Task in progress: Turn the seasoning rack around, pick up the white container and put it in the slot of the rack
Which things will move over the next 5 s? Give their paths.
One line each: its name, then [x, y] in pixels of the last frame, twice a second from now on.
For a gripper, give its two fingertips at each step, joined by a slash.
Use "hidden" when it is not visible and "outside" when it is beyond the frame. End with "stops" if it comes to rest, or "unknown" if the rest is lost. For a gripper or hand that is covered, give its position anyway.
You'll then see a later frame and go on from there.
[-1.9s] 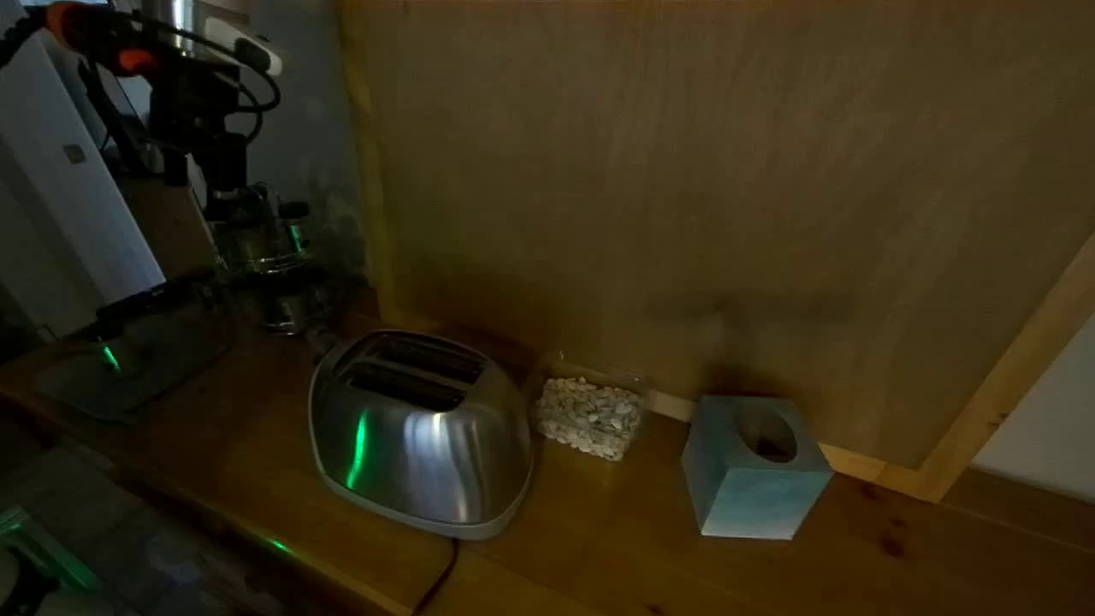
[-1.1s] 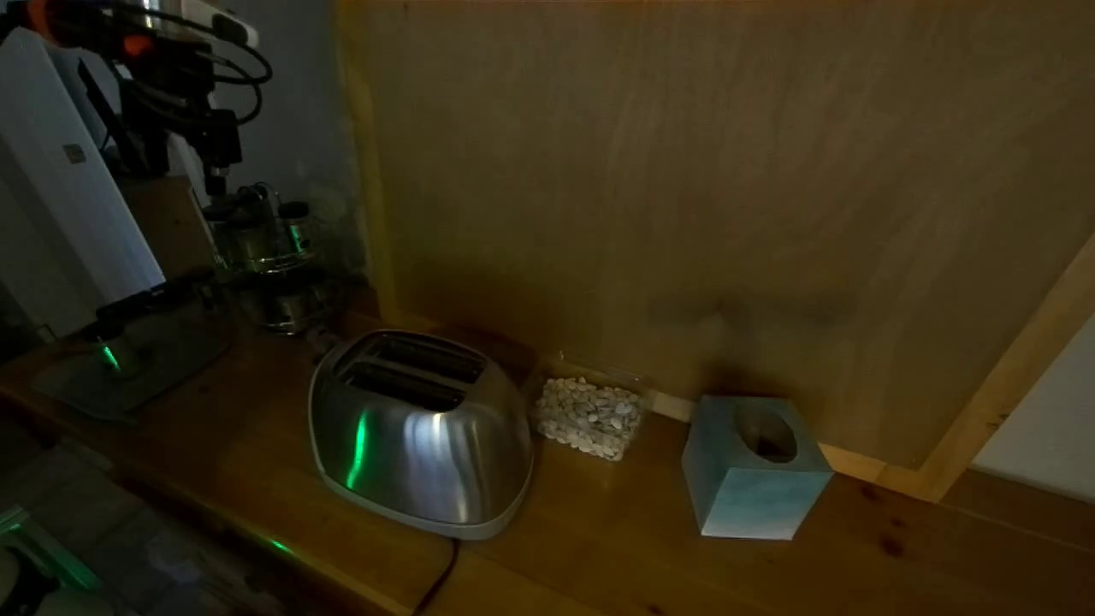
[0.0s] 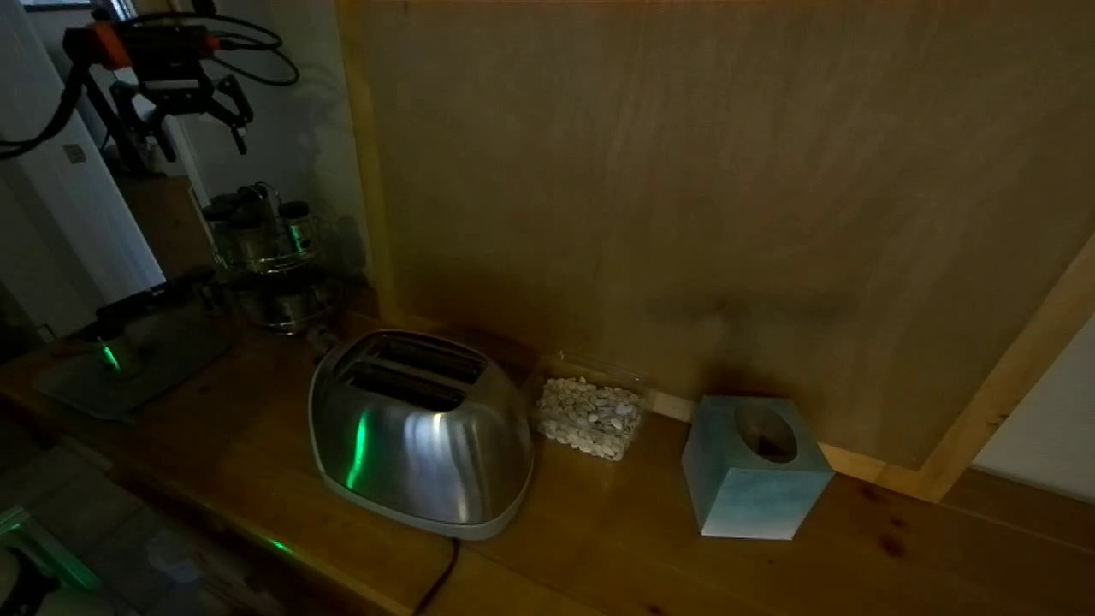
gripper: [242, 153]/[177, 160] [243, 152]/[179, 162] [255, 167]/[197, 182] [269, 167]/[220, 186] [277, 180]/[241, 195] [275, 188]/[252, 198] [270, 192]/[257, 198] stops

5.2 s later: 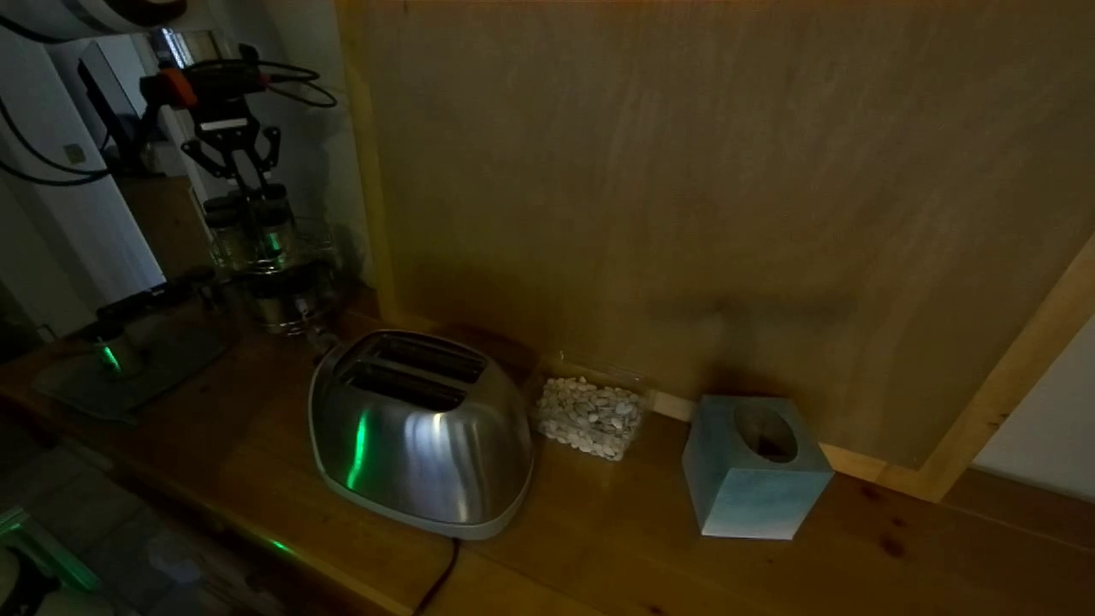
gripper: [268, 195]/[251, 198] [269, 195]/[252, 198] [266, 195]/[250, 198] [270, 197]/[257, 199] [271, 198]/[259, 199] [271, 200]/[262, 201] [262, 211]/[261, 211] [258, 213]/[258, 213] [267, 207]/[265, 204] [268, 195]/[266, 189] [267, 178]/[270, 171]

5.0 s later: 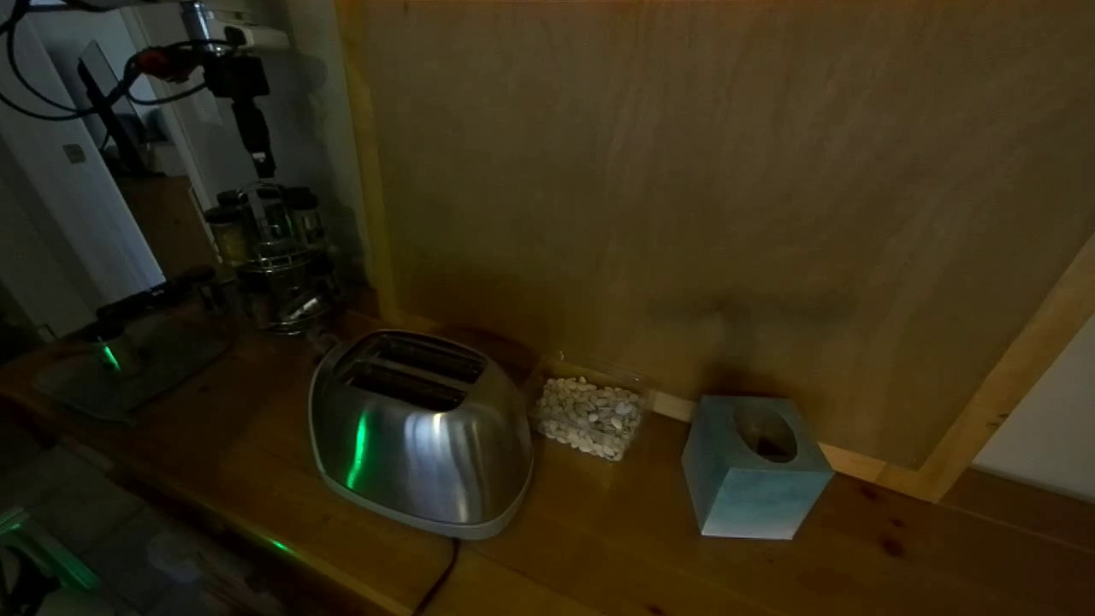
gripper: [267, 178]/[270, 171] [222, 143]/[224, 134] [152, 148]/[144, 135] [153, 165]/[150, 153] [155, 208]/[163, 196] [187, 220]/[192, 203] [214, 234]/[214, 218] [222, 241]/[220, 227] [231, 246]/[228, 233] [232, 250]/[229, 237] [234, 255]/[233, 248]

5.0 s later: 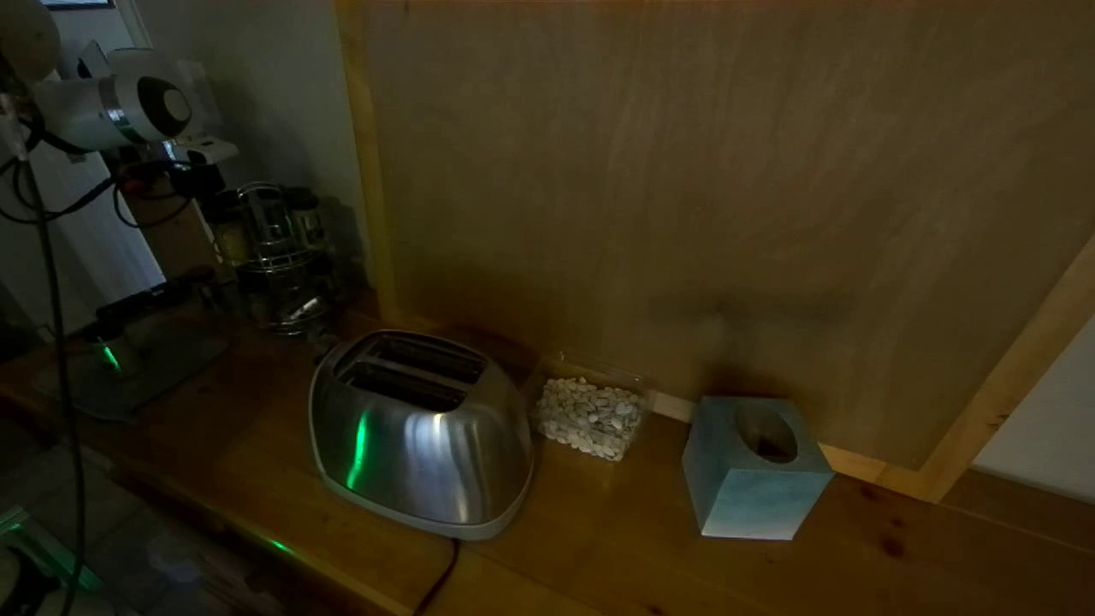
white container: hidden hidden [234, 183] [220, 117] [225, 125] [233, 143] [244, 172] [255, 200] [261, 219] [259, 225] [260, 230]
gripper: [234, 255]/[233, 248] [237, 245]/[236, 238] [222, 165]/[220, 157] [206, 98]/[209, 92] [194, 86]/[206, 85] [222, 125]/[236, 125] [235, 176]/[248, 173] [248, 201]/[260, 196] [248, 206]/[262, 200] [247, 216]/[263, 209] [247, 216]/[264, 209]

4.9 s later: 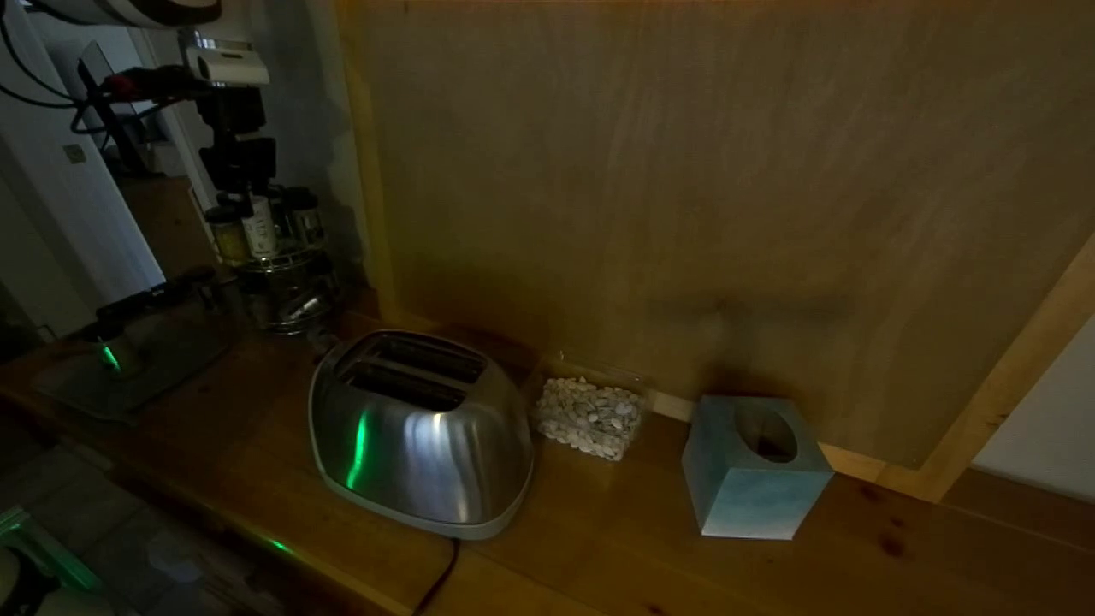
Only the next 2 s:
gripper: [247, 216]/[264, 208] [245, 219]/[265, 211] [236, 216]/[270, 202] [234, 211]/[271, 198] [211, 171]/[247, 154]

